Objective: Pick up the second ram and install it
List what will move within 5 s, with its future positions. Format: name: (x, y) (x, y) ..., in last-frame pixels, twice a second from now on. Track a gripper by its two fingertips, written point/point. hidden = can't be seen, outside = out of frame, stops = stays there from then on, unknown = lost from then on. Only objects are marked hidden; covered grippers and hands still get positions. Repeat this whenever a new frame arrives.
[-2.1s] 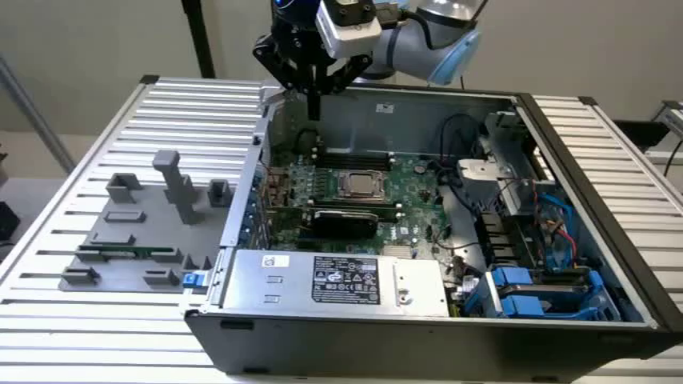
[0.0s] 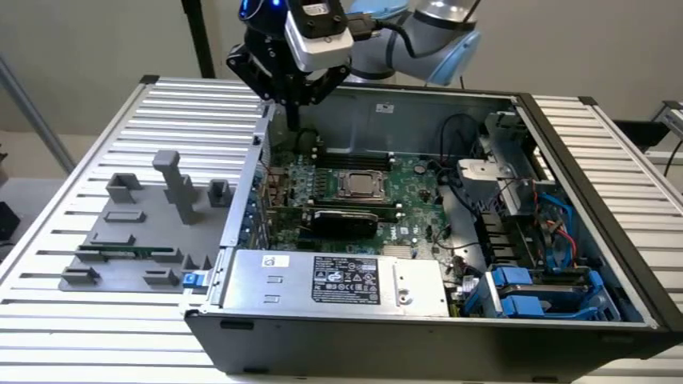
gripper: (296, 127)/(295, 127) (276, 131)/(276, 131) (257, 135)/(257, 134) (238, 139)/(238, 139) (220, 143)/(219, 143) (201, 147)/(200, 147) (182, 151)/(181, 151) (163, 155)/(163, 155) (144, 159)/(144, 159) (125, 163)/(124, 163) (106, 167)/(105, 167)

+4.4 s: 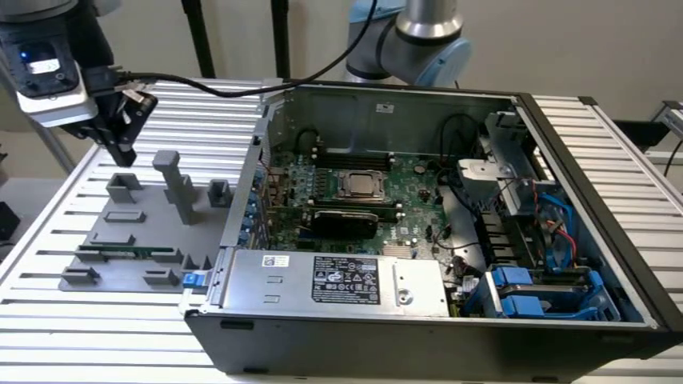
gripper: (129, 162)/(128, 162) (110, 166)/(109, 166) (91, 170)/(90, 170) (87, 170)/(87, 170) (87, 170)/(86, 170) (87, 170)/(86, 170) (86, 171)/(85, 171) stops

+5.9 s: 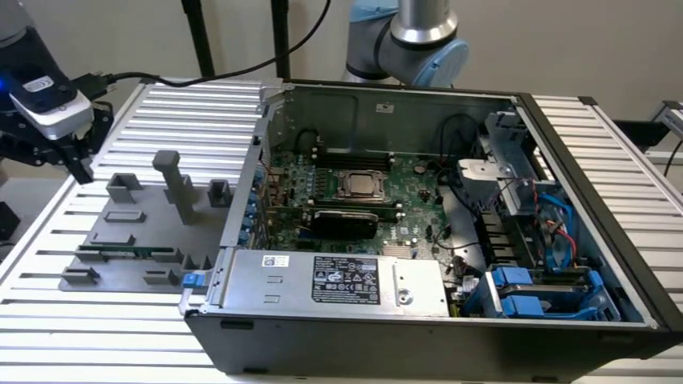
gripper: (88, 179)/(87, 179) (88, 180)/(88, 181) (89, 182)/(88, 183) (89, 185)/(89, 185) (90, 187)/(89, 187) (90, 189)/(90, 189) (93, 192)/(93, 192) (97, 194)/(96, 194) (100, 196)/(99, 197) (102, 199)/(102, 199) (104, 201)/(104, 201)

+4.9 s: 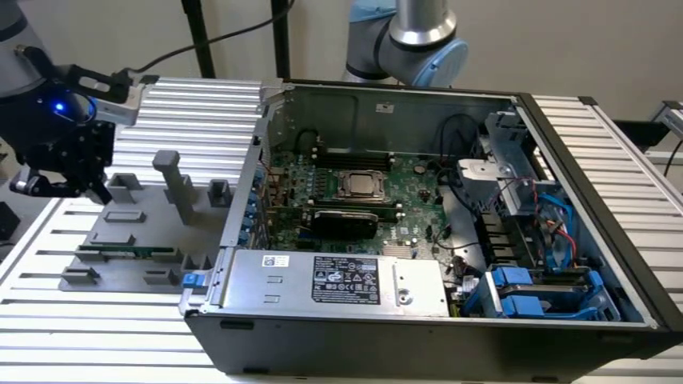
gripper: (104, 201)/(104, 201) (106, 203)/(105, 203) (105, 206)/(105, 206) (106, 210)/(106, 210) (109, 215)/(108, 216) (117, 214)/(109, 226) (122, 216)/(112, 232) (125, 220)/(115, 236) (128, 225)/(118, 240) (130, 230)/(121, 245) (132, 235)/(123, 250)

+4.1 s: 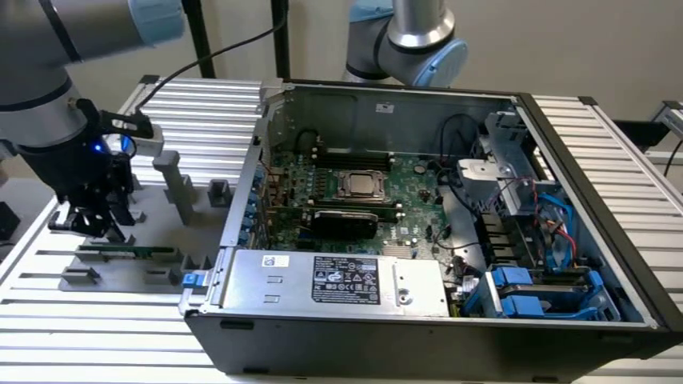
gripper: (128, 225)/(119, 241) (130, 231)/(121, 246) (132, 236)/(123, 251) (134, 241)/(125, 256) (134, 243)/(125, 258) (134, 244)/(125, 259) (134, 244)/(126, 259) (134, 244)/(126, 259) (134, 244)/(126, 259) stops

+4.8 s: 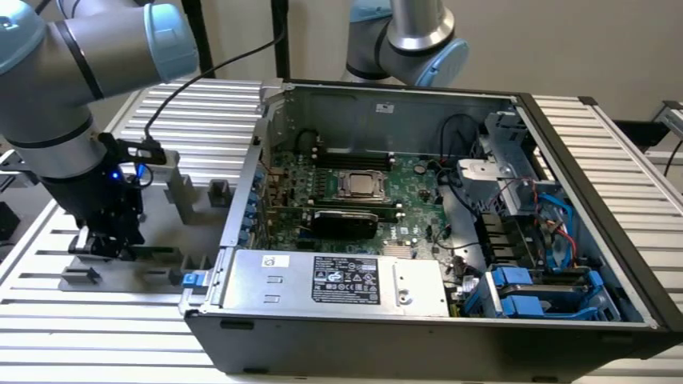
green RAM stick: (127, 252) (127, 252) (127, 252) (128, 252) (128, 252) (128, 252) (128, 252) (127, 251) (126, 249) (123, 243) (118, 234)
gripper: (137, 244)/(130, 259) (135, 248)/(132, 255) (134, 250)/(133, 253) (134, 251)/(133, 252) (134, 251)/(133, 253) (134, 252)/(133, 254) (134, 252)/(133, 254) (133, 251)/(132, 253) (131, 248)/(130, 250) (127, 242)/(126, 244) (121, 233)/(120, 235)

